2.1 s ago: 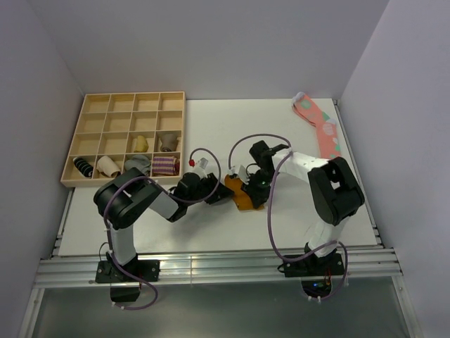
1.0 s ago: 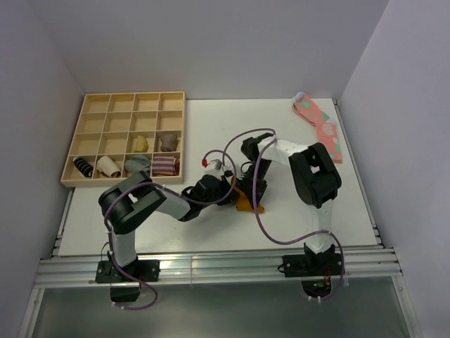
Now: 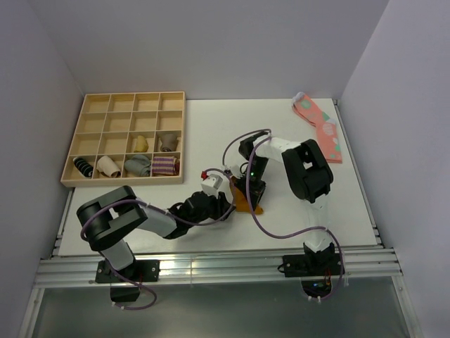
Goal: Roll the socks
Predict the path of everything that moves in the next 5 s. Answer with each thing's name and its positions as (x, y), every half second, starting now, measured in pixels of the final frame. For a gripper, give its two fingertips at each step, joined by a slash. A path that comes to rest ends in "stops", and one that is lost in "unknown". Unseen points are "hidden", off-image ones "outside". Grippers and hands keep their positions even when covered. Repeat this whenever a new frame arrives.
robot's left gripper: (227, 204)/(234, 206) (238, 195)/(247, 201) (238, 199)/(247, 205) (245, 202)/(245, 202) (244, 202)/(244, 202) (246, 205)/(246, 205) (245, 205)/(245, 205) (247, 204)/(247, 204) (246, 204)/(246, 204) stops
robot's right gripper: (253, 210)/(254, 209) (253, 210)/(254, 209) (253, 210)/(254, 209) (252, 210)/(254, 208) (249, 199)/(254, 196) (255, 184)/(258, 178) (257, 200)/(258, 193) (256, 212)/(256, 203) (255, 213)/(254, 204) (252, 209)/(251, 203) (250, 207)/(250, 204)

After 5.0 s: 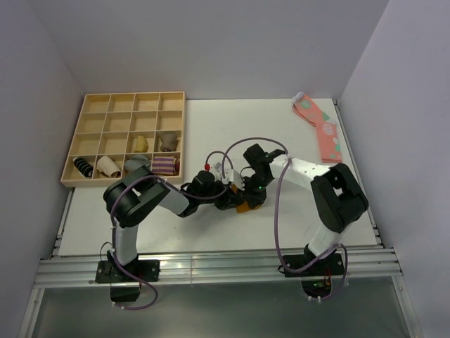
robot's left gripper: (243, 204)/(243, 204) (240, 207)/(243, 206) (234, 205)/(239, 203) (220, 204)/(226, 202) (226, 207)/(232, 208) (236, 204)/(236, 204) (236, 206)/(236, 206) (225, 209)/(230, 211) (237, 201)/(245, 205) (236, 204)/(244, 209) (241, 207)/(244, 208)

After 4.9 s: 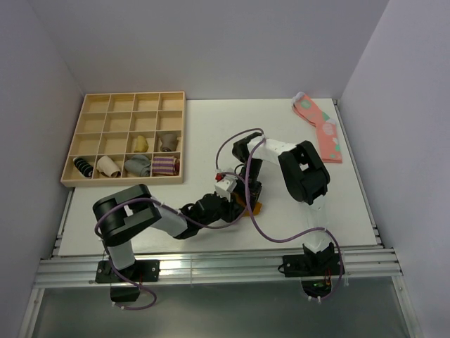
orange sock: (245, 204) (243, 204) (242, 204) (242, 204) (240, 204) (239, 205) (238, 207) (238, 206) (238, 205) (238, 205) (237, 209)
robot's left gripper: (241, 207)/(244, 208) (240, 209)/(242, 209) (239, 209)/(241, 209) (239, 209)/(240, 208) (238, 208)/(240, 208) (236, 208)/(237, 207) (236, 207)/(237, 206) (236, 207)/(237, 206) (236, 207)/(237, 206) (236, 206)/(237, 205) (230, 207)/(235, 205)
robot's right gripper: (251, 211)/(252, 210) (247, 212)/(250, 208) (245, 180)/(249, 175) (252, 193)/(254, 186) (253, 211)/(253, 200) (251, 210)/(250, 198) (250, 212)/(249, 201) (247, 207)/(247, 201) (247, 207)/(247, 202) (248, 207)/(248, 202) (247, 213)/(247, 209)

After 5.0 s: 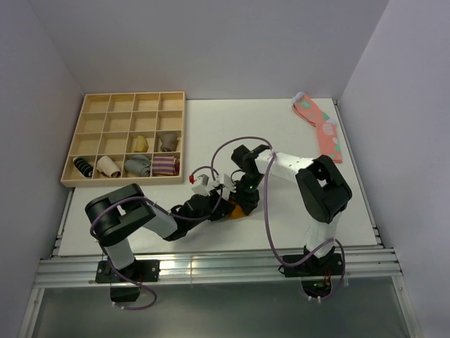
orange sock: (237, 209) (232, 213) (241, 214) (244, 215) (247, 215) (250, 215) (250, 215) (252, 214) (255, 213) stops
robot's left gripper: (229, 207)/(234, 206) (220, 211)/(227, 210) (211, 212)/(219, 212) (225, 209)/(234, 213) (236, 212)/(245, 218) (246, 214)/(246, 214) (246, 214)/(246, 214) (247, 213)/(247, 213) (249, 212)/(249, 212) stops
robot's right gripper: (247, 214)/(247, 210) (242, 218)/(241, 215) (250, 218)/(251, 216) (253, 219)/(254, 218) (254, 219)/(254, 217) (256, 218)/(257, 216) (252, 209)/(254, 204) (255, 200)/(257, 194) (258, 204)/(260, 196) (259, 209)/(260, 202) (259, 209)/(260, 207)

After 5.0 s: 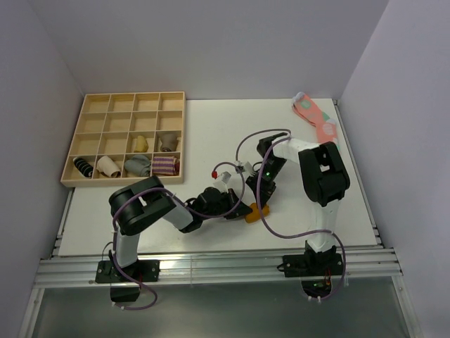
orange sock: (257, 213) (256, 212) (256, 212) (257, 211) hidden hidden hidden hidden hidden (256, 205) (231, 182)
robot's left gripper: (251, 211)/(251, 211) (246, 209)/(251, 209) (233, 206)/(243, 208) (240, 203)/(253, 212) (250, 207)/(260, 219) (251, 206)/(260, 219) (252, 204)/(261, 216) (257, 209)/(258, 211) (257, 207)/(259, 209) (249, 204)/(251, 206) (218, 173)/(221, 174)
robot's right gripper: (259, 209)/(260, 207) (259, 208)/(261, 207) (259, 207)/(261, 206) (260, 207)/(261, 206) (260, 207)/(261, 206) (260, 207)/(262, 206) (261, 206)/(263, 205) (262, 206)/(264, 205) (260, 183)/(265, 181) (274, 163)/(280, 161) (277, 160)/(283, 158)

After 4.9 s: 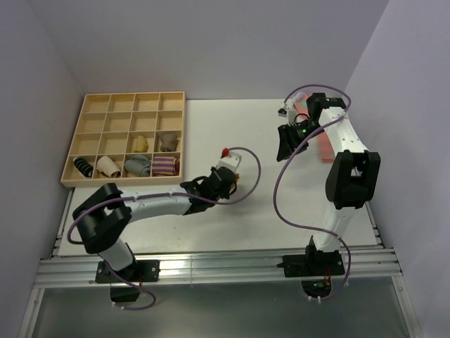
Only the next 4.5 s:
orange sock: (231, 182) hidden (106, 132) hidden hidden hidden (117, 147) stops
robot's left gripper: (224, 181)/(227, 183) (158, 131)/(161, 129) (107, 146)/(109, 145) (101, 146)/(103, 144) (109, 147)/(111, 146) (113, 148)/(115, 147) (114, 148)/(116, 147) (113, 149)/(117, 147) (112, 152)/(120, 147) (110, 153)/(120, 147)
robot's right gripper: (277, 160)/(283, 158) (278, 152)/(284, 150) (278, 150)/(284, 147) (277, 153)/(283, 150) (277, 153)/(283, 150) (277, 155)/(283, 153) stops

